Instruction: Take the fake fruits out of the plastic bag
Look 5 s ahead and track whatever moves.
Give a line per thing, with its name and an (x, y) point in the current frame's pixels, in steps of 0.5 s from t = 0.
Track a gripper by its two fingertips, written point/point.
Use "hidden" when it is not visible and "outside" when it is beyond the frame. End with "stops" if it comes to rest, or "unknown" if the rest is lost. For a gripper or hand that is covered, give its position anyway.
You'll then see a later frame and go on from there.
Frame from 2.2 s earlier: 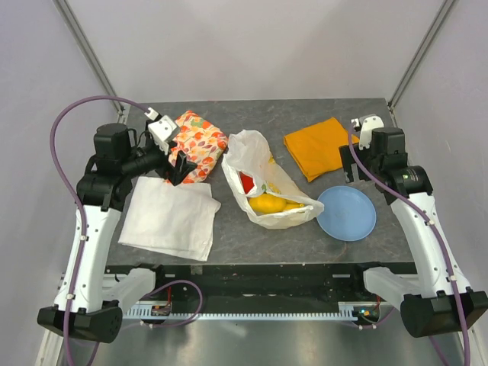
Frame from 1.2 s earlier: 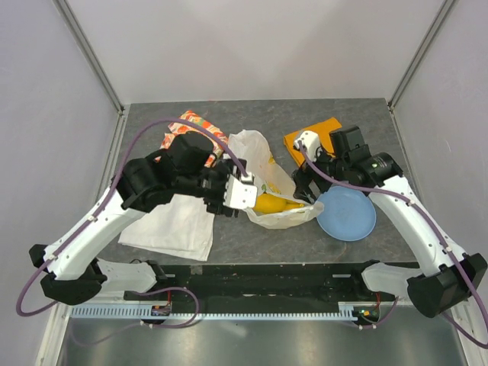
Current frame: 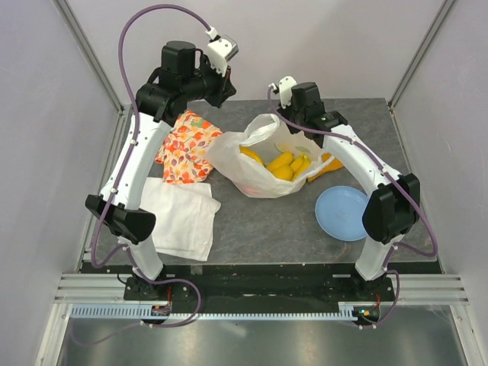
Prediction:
white plastic bag: (267, 158) (266, 162) (267, 162) (267, 162) (267, 162) (267, 162) (267, 162) (262, 145) (255, 122) (262, 134) (265, 140)
folded orange cloth: (323, 148) (324, 148) (326, 148) (331, 148) (342, 149) stops
small banana bunch: (297, 166) (294, 163) (294, 163) (294, 163) (294, 163) (294, 163) (293, 163) hidden hidden (282, 133) (283, 133)
large banana bunch: (259, 160) (262, 162) (263, 162) (263, 162) (263, 162) (263, 162) (263, 162) hidden hidden (258, 142) (255, 143)
yellow mango: (280, 162) (281, 160) (281, 160) (281, 160) (281, 160) (281, 160) (281, 160) hidden hidden (271, 134) (271, 135)
small yellow fruit: (283, 173) (285, 170) (285, 170) (285, 170) (285, 170) (285, 170) hidden hidden hidden (281, 146) (281, 149)
robot's left gripper: (235, 91)/(235, 91) (225, 105)/(238, 123) (252, 121)/(264, 136) (247, 123)/(259, 138) (248, 126)/(260, 142) (268, 140)/(276, 164) (263, 152)/(263, 152) (254, 122)/(254, 122) (243, 55)/(243, 55) (234, 128)/(234, 128) (240, 133)/(240, 133)
robot's right gripper: (290, 121)/(291, 120) (307, 117)/(331, 106) (333, 138)/(333, 138) (336, 155)/(336, 155) (365, 151)/(365, 151) (344, 128)/(363, 131) (316, 132)/(336, 140) (305, 125)/(305, 125) (295, 74)/(295, 74) (309, 138)/(316, 137) (340, 199)/(351, 180)

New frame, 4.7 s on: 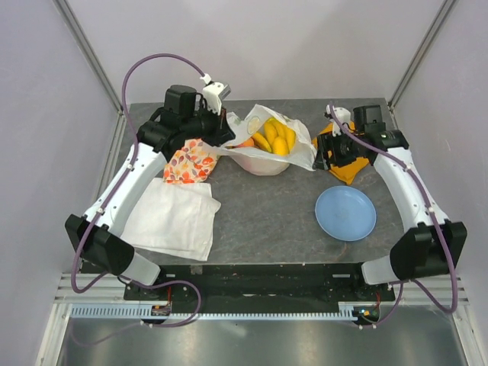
white plastic bag: (267, 141) (264, 140) (264, 140) (263, 139) (258, 142) (250, 151) (248, 154) (248, 155) (249, 153) (251, 151) (259, 150)
blue plate: (346, 213) (346, 213) (335, 213) (312, 216) (285, 220) stops
small banana bunch: (282, 133) (284, 133) (284, 133) (282, 133) (277, 134) (271, 138) (271, 143) (274, 149) (273, 149) (272, 146) (271, 146)
large banana bunch: (258, 142) (254, 143) (254, 143) (251, 143) (247, 144) (246, 148) (247, 150) (248, 151) (249, 150) (249, 148) (253, 148)
peach: (245, 145) (244, 148) (244, 148) (244, 148) hidden (238, 157) (239, 157) (241, 156) (242, 155) (243, 153) hidden
yellow mango: (271, 134) (271, 136) (270, 136) (269, 136) (266, 137) (263, 139) (264, 141) (265, 144) (266, 144) (265, 143) hidden
small yellow fruit: (281, 146) (281, 150) (281, 150) (281, 150) hidden hidden hidden (276, 161) (277, 159) (277, 156) (282, 157)
robot's left gripper: (235, 136)/(235, 136) (241, 133)/(241, 133) (241, 133)/(241, 133) (238, 128)/(238, 128) (222, 144)/(222, 144) (218, 154)/(218, 154) (221, 147)/(221, 147) (223, 137)/(223, 137) (227, 133)/(227, 133) stops
robot's right gripper: (314, 166)/(330, 160) (344, 207)/(344, 207) (321, 211)/(321, 211) (280, 222)/(280, 222) (252, 182)/(252, 182) (259, 176)/(259, 176) (266, 155)/(266, 154) (267, 152)/(275, 141) (271, 138)/(280, 127) (281, 139)/(290, 127) (285, 136)/(286, 136)

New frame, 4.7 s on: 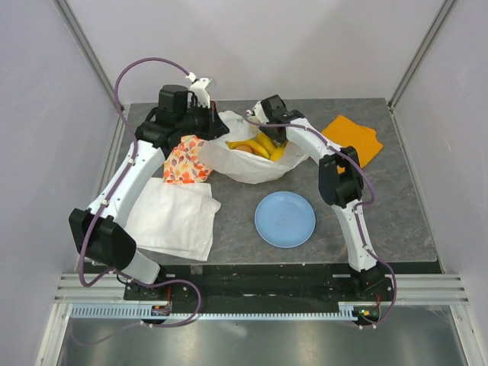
white plastic bag: (252, 150) (263, 151) (275, 151) (277, 152) (272, 140) (261, 119) (262, 134) (256, 148) stops
small banana bunch: (271, 146) (271, 146) (270, 147) hidden hidden hidden (271, 133) (271, 159) (274, 159) (275, 158) (274, 154)
large banana bunch: (249, 148) (255, 148) (261, 148) hidden hidden hidden (250, 125) hidden hidden hidden hidden
red tomato: hidden hidden hidden hidden hidden hidden (240, 140) (252, 158) stops
peach: (243, 153) hidden hidden hidden hidden hidden (240, 136) (241, 151) stops
yellow mango: (265, 143) hidden hidden hidden hidden hidden (262, 121) hidden hidden hidden hidden
small yellow fruit: (278, 155) (284, 158) (291, 161) hidden hidden hidden hidden hidden hidden hidden hidden
robot's left gripper: (228, 130)/(228, 130) (229, 127)/(229, 127) (228, 117)/(228, 117) (233, 124)/(233, 124) (242, 101)/(242, 101) (230, 41)/(230, 41) (221, 141)/(221, 141) (219, 148)/(219, 148) (221, 141)/(221, 141) stops
robot's right gripper: (283, 140)/(290, 131) (282, 134)/(283, 133) (276, 115)/(276, 115) (281, 133)/(291, 123) (296, 151)/(297, 149) (314, 93)/(316, 92) (303, 154)/(307, 148) (274, 160)/(280, 151) (261, 165)/(278, 154) (268, 168)/(274, 165) (273, 156)/(273, 156)

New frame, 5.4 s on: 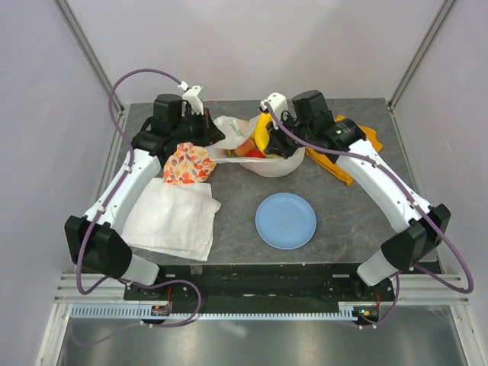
white plastic bag: (258, 146) (259, 149) (264, 147) (264, 147) (264, 148) (264, 148) (263, 149) (263, 149) (263, 149) (266, 157) (269, 162)
small banana bunch: (265, 136) (252, 164) (251, 204) (276, 207) (283, 197) (283, 198) (284, 207) stops
large banana bunch: (246, 149) (253, 147) (253, 146) (253, 146) (253, 146) (253, 146) (253, 146) (253, 146) (254, 147) (259, 154) (261, 160)
red tomato: (255, 157) (258, 160) (258, 165) (258, 165) (258, 165) (258, 165) (258, 165) (258, 165) (258, 165) (264, 171) (269, 177)
peach: (244, 148) (251, 150) (247, 151) (247, 151) (247, 151) (247, 151) (247, 151) (247, 151) (247, 152) (253, 158) (257, 163)
yellow mango: hidden hidden (278, 146) (278, 146) (278, 146) (278, 146) (278, 146) hidden (279, 146) (283, 154) (293, 161)
small yellow fruit: hidden hidden (284, 169) (284, 169) (284, 169) (284, 169) (284, 169) hidden (288, 167) (295, 174) (296, 180)
robot's left gripper: (224, 136)/(224, 136) (226, 130)/(226, 130) (227, 123)/(227, 123) (226, 123)/(226, 123) (227, 124)/(227, 124) (227, 124)/(227, 124) (228, 124)/(228, 124) (230, 126)/(230, 126) (227, 125)/(227, 125) (222, 154)/(222, 154) (231, 152)/(231, 152)
robot's right gripper: (268, 148)/(268, 148) (260, 178)/(260, 178) (280, 219)/(280, 219) (297, 216)/(297, 216) (300, 205)/(300, 205) (303, 206)/(298, 200) (307, 205)/(300, 194) (249, 147)/(249, 142) (268, 135)/(269, 134) (310, 178)/(310, 177) (278, 165)/(284, 155)

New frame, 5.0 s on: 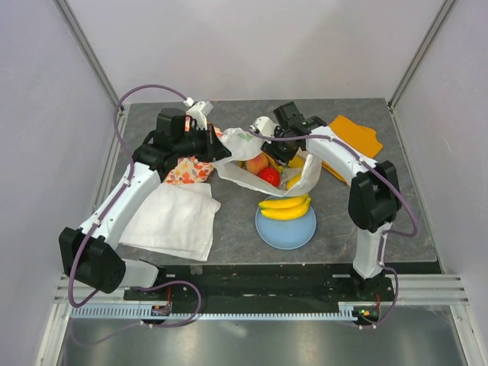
white plastic bag: (269, 162) (268, 162) (269, 162) (272, 157) (273, 150) (272, 144) stops
large banana bunch: (262, 160) (261, 160) (259, 161) (258, 144) (260, 157) (262, 177) (268, 208) (279, 234) (284, 230) stops
robot's left gripper: (230, 153)/(230, 153) (233, 146)/(233, 146) (233, 144)/(233, 144) (233, 141)/(233, 141) (231, 115)/(231, 115) stops
robot's right gripper: (279, 164)/(284, 154) (274, 166)/(282, 155) (279, 163)/(280, 162) (280, 146)/(280, 145) (288, 140)/(289, 139) (299, 144)/(300, 143) (303, 210)/(303, 209) (303, 229)/(303, 228) (307, 220)/(307, 219) (303, 228)/(311, 215) (300, 207)/(309, 183)

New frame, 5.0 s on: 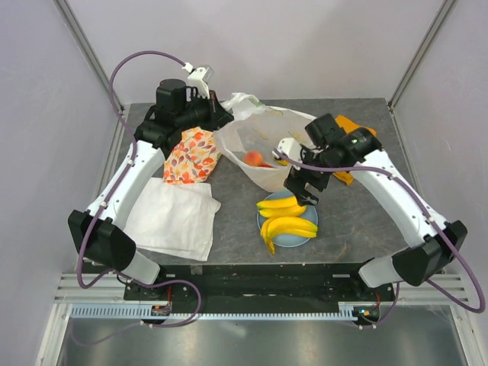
white plastic bag: (273, 143) (272, 149) (270, 159) (269, 159) (270, 156) (270, 154) (271, 154) (272, 153) (269, 153) (270, 154) (274, 154)
yellow mango: (284, 158) (284, 157) (283, 158) (283, 158) (284, 158) (284, 158) (284, 157) (284, 157) (282, 156) (279, 155) (275, 148)
small yellow fruit: hidden hidden (294, 181) (296, 180) (298, 177) (298, 176) (297, 175) hidden (300, 172) (301, 171) hidden
robot's left gripper: (233, 117)/(233, 117) (234, 124)/(234, 124) (230, 155)/(230, 155) (232, 153)/(232, 153) (234, 145)/(234, 145) (235, 141)/(235, 141) (236, 138)/(236, 138) stops
robot's right gripper: (299, 203)/(308, 179) (279, 172)/(286, 159) (295, 197)/(304, 183) (280, 164)/(287, 152) (285, 166)/(291, 158) (288, 168)/(296, 155) (289, 157)/(292, 153) (284, 155)/(290, 146) (284, 163)/(292, 149) (288, 165)/(293, 157) (288, 152)/(293, 143)

